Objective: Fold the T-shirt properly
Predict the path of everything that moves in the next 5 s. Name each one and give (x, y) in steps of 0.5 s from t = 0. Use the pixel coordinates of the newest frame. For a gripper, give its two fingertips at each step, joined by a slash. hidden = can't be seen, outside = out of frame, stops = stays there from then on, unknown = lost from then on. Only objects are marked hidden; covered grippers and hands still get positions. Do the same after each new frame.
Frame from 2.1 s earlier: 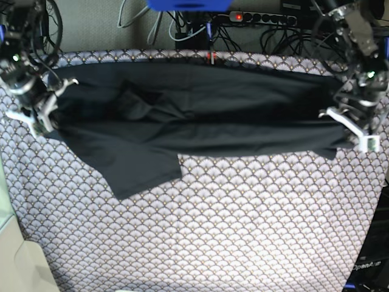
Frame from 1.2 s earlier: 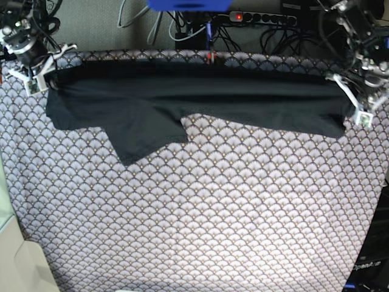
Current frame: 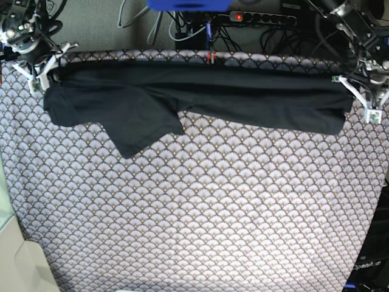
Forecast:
robot's left gripper: (365, 98)/(353, 97) (353, 97)/(353, 97) (350, 95)/(350, 95) (349, 95)/(349, 95) (349, 95)/(349, 95) (350, 94)/(350, 94) (349, 95)/(349, 95) (349, 93)/(349, 93) (346, 92)/(346, 92) stops
robot's right gripper: (62, 79)/(59, 80) (62, 81)/(59, 82) (62, 85)/(60, 85) (59, 90)/(58, 91) (57, 94)/(54, 95) (59, 94)/(53, 96) (83, 144)/(78, 148) (128, 142)/(123, 146) (133, 147)/(126, 152) (129, 157)/(123, 161) (123, 153)/(117, 157)

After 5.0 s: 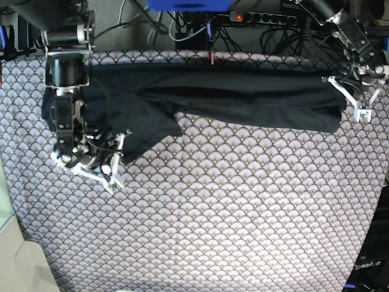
robot's left gripper: (346, 94)/(346, 94) (346, 94)/(346, 94) (346, 94)/(346, 94) (348, 94)/(347, 94) (348, 94)/(347, 94) (355, 95)/(355, 95) (357, 94)/(356, 94) (366, 85)/(366, 85) (379, 86)/(364, 88) (373, 87)/(358, 90) (381, 96)/(366, 99)
robot's right gripper: (123, 153)/(117, 157) (124, 154)/(121, 156) (119, 157)/(118, 158) (94, 140)/(93, 141) (70, 103)/(69, 103) (63, 88)/(61, 89) (63, 84)/(62, 85) (62, 110)/(61, 111) (76, 104)/(75, 104) (80, 99)/(79, 100) (83, 100)/(82, 101)

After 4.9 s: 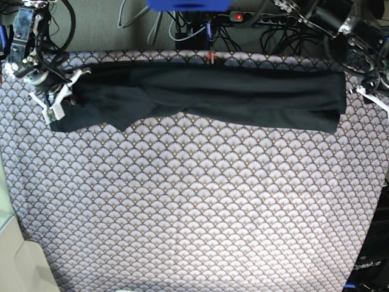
robot's left gripper: (382, 94)/(367, 98) (365, 109)/(348, 110) (353, 115)/(336, 115) (352, 112)/(336, 112) (351, 101)/(323, 101) (336, 103)/(307, 102) (328, 101)/(306, 101) (334, 97)/(316, 98) (348, 100)/(320, 103) (342, 98)/(316, 103) (336, 101)/(314, 105)

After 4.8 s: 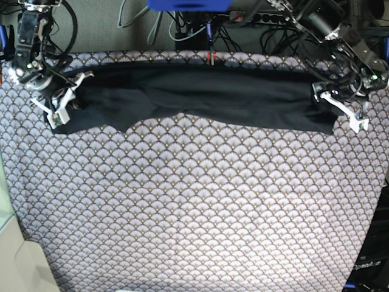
black T-shirt: (188, 95) (188, 95) (182, 96) (169, 96) (158, 96) (151, 96) (149, 95) stops
robot's left gripper: (339, 100)/(313, 105) (324, 102)/(322, 103) (310, 120)/(307, 120) (245, 118)/(242, 116) (193, 112)/(191, 110) (172, 116)/(170, 114) (170, 97)/(169, 94) (165, 99)/(161, 90) (160, 118)/(151, 96) (202, 113)/(202, 113) (208, 89)/(208, 89)

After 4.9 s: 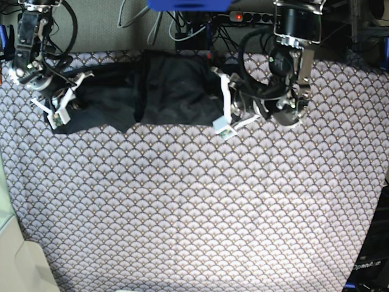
black T-shirt: (148, 93) (148, 93) (148, 94) (148, 94) (148, 94) (148, 94) (148, 94) (149, 94) (150, 94) (153, 93) (157, 93)
robot's left gripper: (207, 89)/(207, 89) (208, 89)/(208, 89) (222, 96)/(222, 96) (222, 97)/(222, 97) (222, 97)/(222, 96) (222, 97)/(222, 97) (222, 97)/(222, 97) (222, 97)/(222, 97) (233, 108)/(233, 108) (234, 110)/(234, 110) (241, 114)/(241, 114)
robot's right gripper: (83, 103)/(83, 103) (70, 112)/(69, 113) (54, 111)/(45, 115) (49, 109)/(36, 113) (54, 113)/(41, 115) (57, 109)/(44, 111) (57, 112)/(45, 112) (62, 110)/(49, 110) (62, 110)/(60, 110) (58, 116)/(57, 117) (77, 113)/(75, 113)

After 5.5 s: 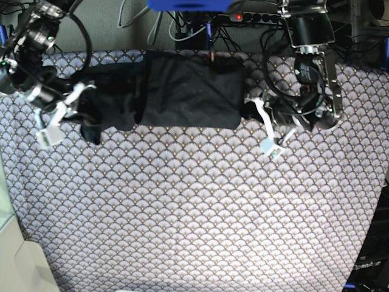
black T-shirt: (163, 94) (173, 94) (177, 94) (182, 94) (185, 94) (189, 93) (187, 92) (182, 91) (179, 91) stops
robot's left gripper: (241, 114)/(241, 114) (242, 117)/(242, 117) (236, 113)/(236, 113) (236, 114)/(236, 114) (251, 122)/(251, 122) (268, 119)/(268, 119) (268, 118)/(268, 118) (267, 119)/(267, 119) (268, 125)/(268, 125) (227, 140)/(223, 135) (214, 127)/(204, 115)
robot's right gripper: (100, 122)/(98, 123) (146, 114)/(144, 115) (180, 111)/(178, 113) (204, 116)/(202, 118) (212, 113)/(211, 115) (230, 107)/(229, 109) (245, 109)/(242, 116) (230, 113)/(224, 123) (207, 107)/(201, 119) (167, 111)/(161, 122) (116, 119)/(108, 128)

